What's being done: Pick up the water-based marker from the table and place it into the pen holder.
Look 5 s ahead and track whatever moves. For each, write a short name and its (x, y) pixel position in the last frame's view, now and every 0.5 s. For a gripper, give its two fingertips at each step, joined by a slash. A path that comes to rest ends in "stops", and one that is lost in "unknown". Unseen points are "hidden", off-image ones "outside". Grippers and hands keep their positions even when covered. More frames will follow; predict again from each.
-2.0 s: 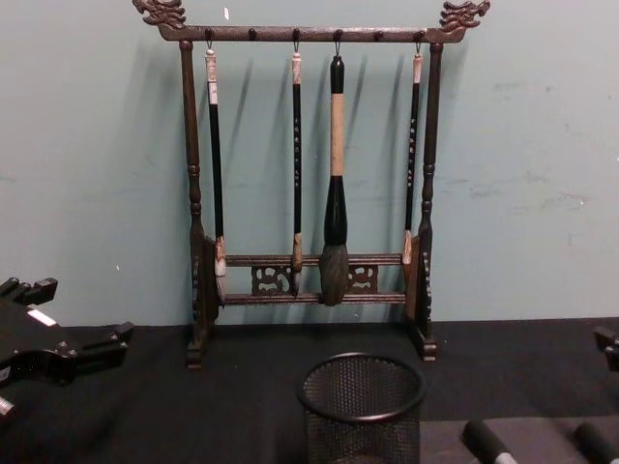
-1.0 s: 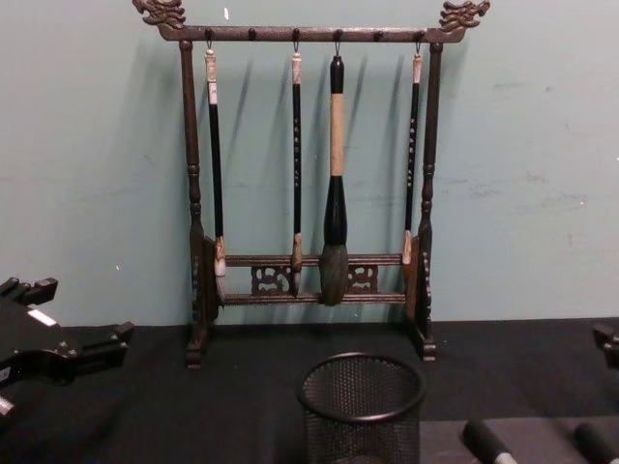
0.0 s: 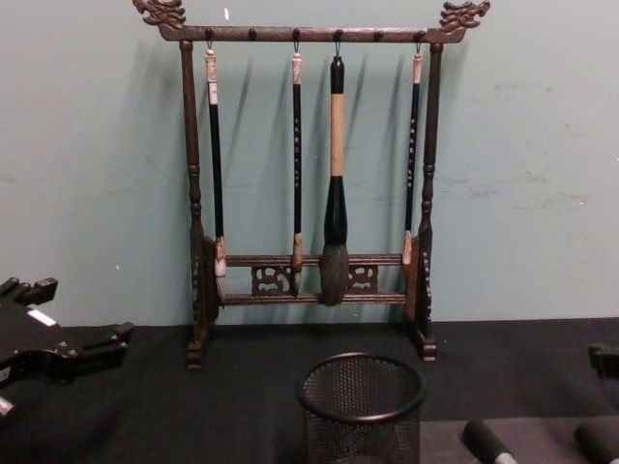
black-capped grey marker: (601, 447) (601, 447) (601, 447) (601, 447) (601, 447) (601, 447) (601, 447) (603, 447) (605, 447) (605, 433) (603, 411)
robot's right gripper: (600, 355)/outside (586, 393)/outside (579, 413)/outside (574, 430)/outside (574, 443)/outside (574, 452)/outside (575, 453)/outside (575, 452)/outside (591, 447)/outside (605, 443)/outside (603, 433)/outside

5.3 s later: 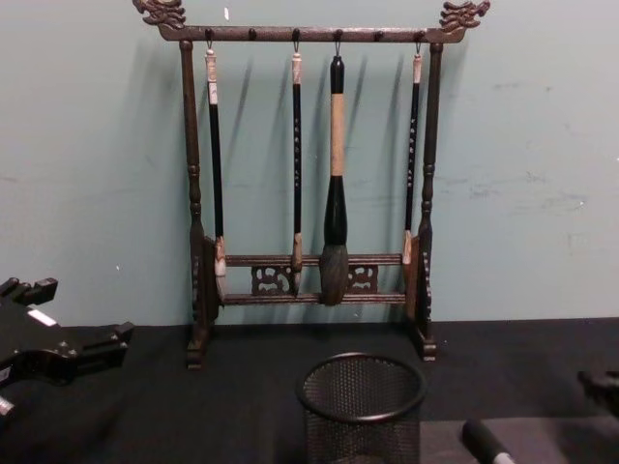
black-capped grey marker: (603, 397) (591, 313) (534, 274) (455, 263) (412, 270) (368, 277) (353, 289) (343, 302) (343, 302) (343, 302) (339, 320)
robot's right gripper: (596, 389)/(614, 384) (560, 279)/(576, 276) (489, 214)/(504, 212) (404, 202)/(418, 199) (350, 205)/(364, 200) (311, 213)/(325, 208) (293, 231)/(307, 225) (289, 242)/(303, 236) stops

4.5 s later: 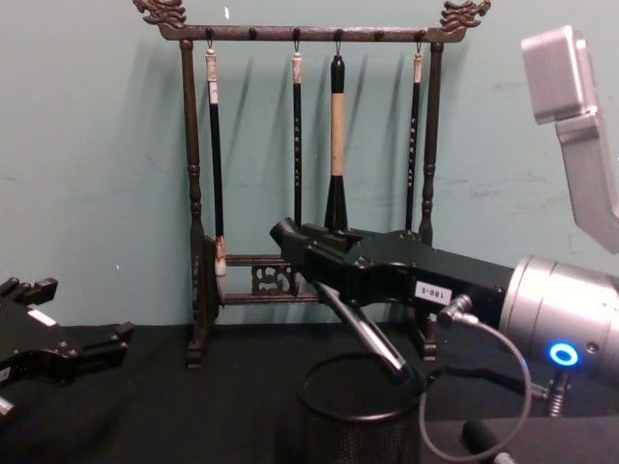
black-capped grey marker: (343, 302) (339, 320) (398, 387) (368, 385) stops
robot's right gripper: (289, 243)/(303, 236) (288, 243)/(304, 236) (269, 250)/(317, 229) (264, 253)/(323, 227) (269, 251)/(330, 223) (322, 232)/(392, 206) (406, 267)/(481, 244) (437, 326)/(514, 305) (446, 381)/(522, 361) (445, 425)/(520, 402) (446, 441)/(521, 418)

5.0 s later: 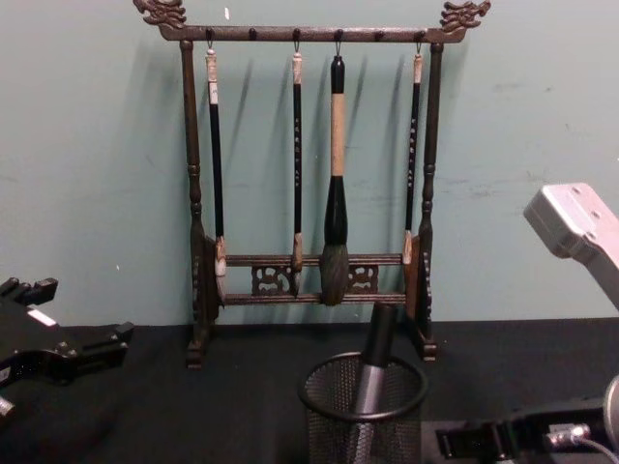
black-capped grey marker: (491, 447) (491, 447) (491, 447) (491, 447) (491, 447) (488, 447) (474, 448) (476, 430) (487, 343) (448, 268) (388, 238)
robot's right gripper: (446, 441)/(521, 418) (446, 452)/(520, 429) (444, 458)/(518, 436) (443, 462)/(516, 440) (442, 462)/(515, 439) (454, 459)/(503, 443) (471, 454)/(489, 448) (471, 443)/(490, 437) (465, 335)/(483, 331) (414, 207)/(432, 205) (346, 188)/(364, 186)

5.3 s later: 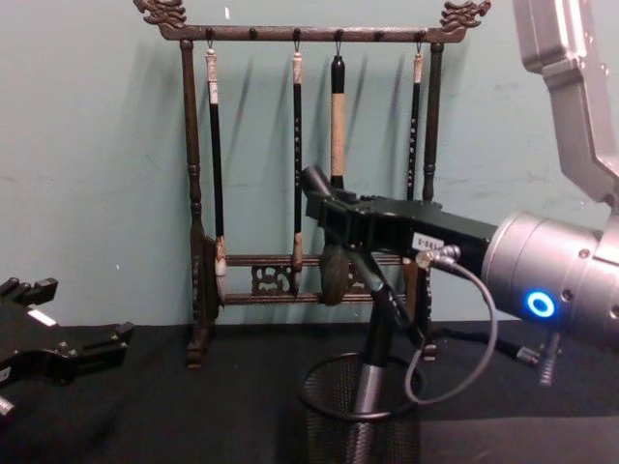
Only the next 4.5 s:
black-capped grey marker: (370, 385) (370, 385) (370, 385) (371, 385) (374, 389) (377, 392) (392, 404) stops
black-capped grey marker: (363, 254) (344, 281) (337, 298) (337, 313) (339, 352) (340, 391) (344, 394) stops
robot's right gripper: (317, 202)/(335, 200) (299, 233)/(317, 231) (293, 256)/(311, 253) (292, 267)/(309, 263) (294, 270)/(311, 266) (287, 270)/(314, 264) (268, 273)/(330, 260) (271, 266)/(342, 251) (419, 254)/(494, 237) (483, 344)/(561, 326)

